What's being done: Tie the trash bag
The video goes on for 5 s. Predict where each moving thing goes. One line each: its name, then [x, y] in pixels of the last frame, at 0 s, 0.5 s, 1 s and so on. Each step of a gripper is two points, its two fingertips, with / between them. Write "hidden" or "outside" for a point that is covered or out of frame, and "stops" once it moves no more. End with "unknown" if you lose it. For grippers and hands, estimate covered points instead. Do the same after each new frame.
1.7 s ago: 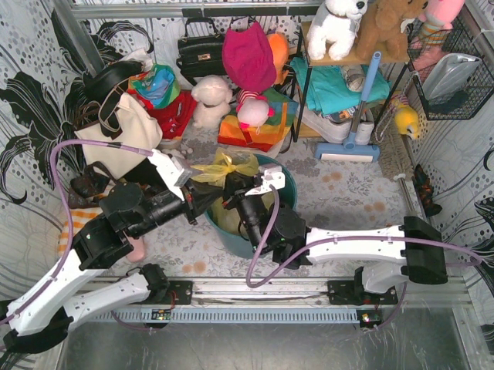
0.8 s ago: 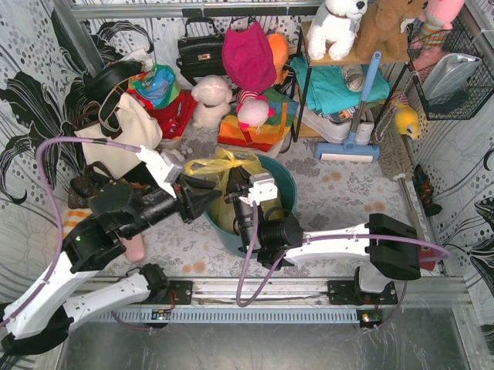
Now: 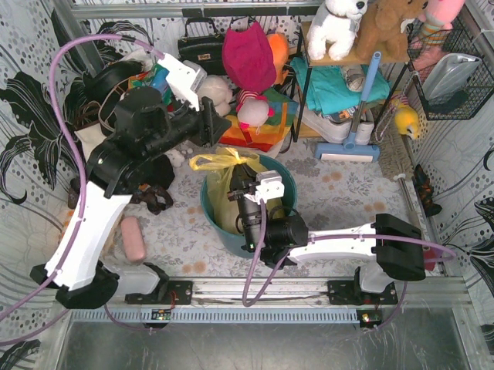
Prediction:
robot's left gripper: [216, 115]/[229, 122] [222, 148]/[231, 154] [225, 173]/[232, 180] [225, 184]/[232, 190] [198, 146]/[211, 153] [218, 154]/[227, 160] [226, 185]/[228, 191] [230, 190]/[231, 193] [212, 166]/[218, 170] [206, 148]/[214, 152] [221, 144]/[226, 148]
robot's right gripper: [236, 154]/[236, 154] [237, 154]/[237, 154] [234, 151]/[234, 151] [226, 151]/[226, 151] [229, 157]/[229, 157] stops

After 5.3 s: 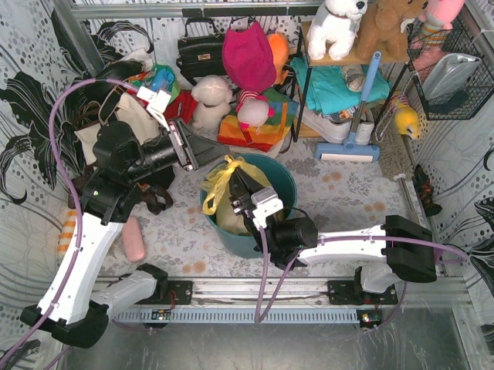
robot's left gripper: [224, 146]/[229, 148] [225, 151]/[229, 154] [226, 154]/[228, 156] [228, 154]/[228, 154] [227, 149]/[227, 149] [231, 141]/[231, 141] [232, 143]/[232, 143] [233, 146]/[233, 146] [233, 147]/[233, 147] [231, 149]/[231, 149] [231, 155]/[231, 155]
robot's right gripper: [228, 157]/[228, 157] [226, 158]/[226, 158] [226, 158]/[226, 158] [226, 158]/[226, 158] [236, 164]/[243, 160] [240, 180]/[251, 171] [244, 175]/[253, 169] [236, 185]/[241, 183] [240, 177]/[244, 175] [237, 171]/[239, 170] [233, 162]/[234, 161]

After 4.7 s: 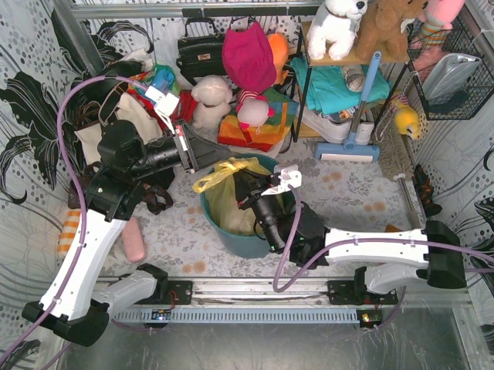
robot's left gripper: [230, 151]/[230, 151] [231, 160]/[231, 160] [230, 170]/[230, 170] [221, 145]/[225, 147] [224, 138]/[235, 141] [231, 146]/[241, 151] [234, 150]/[238, 152] [236, 149]/[236, 149] [235, 144]/[235, 144] [238, 141]/[238, 141] [241, 141]/[241, 141]
robot's right gripper: [235, 166]/[236, 166] [235, 160]/[235, 160] [230, 158]/[231, 157] [230, 157]/[230, 157] [229, 157]/[229, 157] [230, 157]/[230, 157] [230, 157]/[230, 157] [230, 157]/[230, 157] [231, 160]/[231, 160] [244, 168]/[246, 167] [241, 169]/[248, 166]

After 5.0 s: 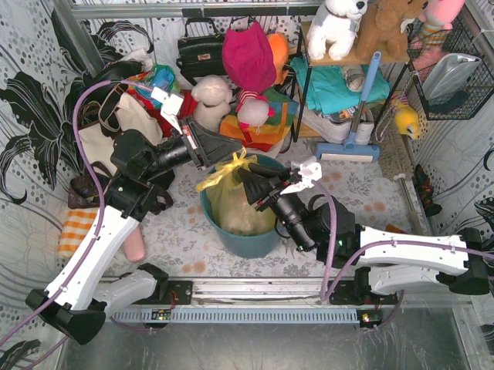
robot's left gripper: [241, 142]/[241, 142] [241, 144]/[241, 144] [242, 146]/[242, 146] [243, 146]/[243, 146] [237, 143]/[243, 151] [238, 141]/[244, 148] [240, 133]/[243, 136] [232, 122]/[239, 126] [236, 139]/[242, 144] [244, 143]/[247, 144] [238, 139]/[241, 140]
robot's right gripper: [240, 168]/[247, 165] [243, 156]/[252, 153] [241, 152]/[249, 149] [241, 149]/[248, 147] [244, 146]/[244, 146] [244, 146]/[244, 146] [243, 145]/[243, 145] [242, 147]/[242, 147] [247, 144]/[247, 144] stops

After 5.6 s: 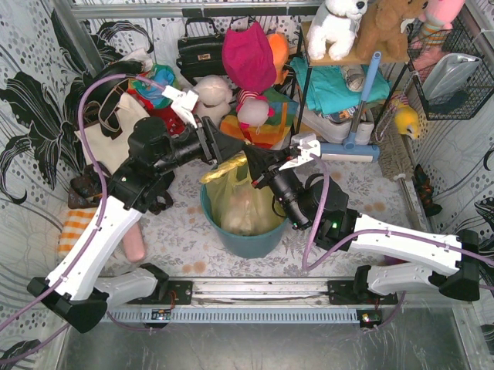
robot's left gripper: [236, 139]/[246, 142] [229, 141]/[241, 146] [237, 142]/[248, 146] [245, 138]/[254, 140] [245, 128]/[245, 128] [238, 131]/[238, 131] stops
robot's right gripper: [245, 145]/[245, 145] [244, 145]/[244, 145] [243, 146]/[243, 146] [242, 146]/[242, 146] [243, 149]/[243, 149] [248, 156]/[253, 154] [233, 178]/[240, 175] [221, 187]/[230, 187] [220, 184]/[229, 186] [222, 181]/[225, 183] [221, 190]/[221, 190]

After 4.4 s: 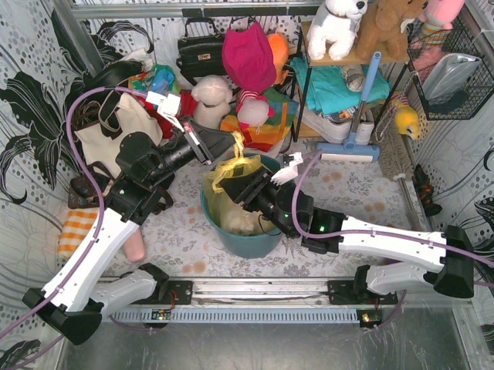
yellow trash bag: [242, 195] [241, 195] [242, 196] [244, 200] [246, 200] [248, 198] [244, 197] [233, 196] [229, 197] [234, 187] [236, 189]
teal trash bin: [249, 205] [249, 205] [249, 205] [249, 205] [247, 203] [247, 201] [246, 201] [234, 201] [231, 203] [232, 192] [235, 191]
robot's left gripper: [237, 134]/[237, 134] [237, 135]/[237, 135] [242, 124]/[242, 124] [247, 127]/[247, 127] [244, 138]/[244, 138] [246, 137]/[246, 137] [238, 114]/[238, 114] [239, 94]/[239, 94] [229, 124]/[229, 124] [228, 102]/[228, 102] [230, 126]/[230, 126]
robot's right gripper: [221, 180]/[227, 183] [221, 187]/[221, 187] [215, 211]/[215, 211] [226, 242]/[226, 242] [234, 264]/[234, 264] [234, 263]/[234, 263] [228, 244]/[228, 244] [222, 225]/[222, 225] [224, 245]/[224, 245] [219, 232]/[219, 232] [226, 247]/[226, 247]

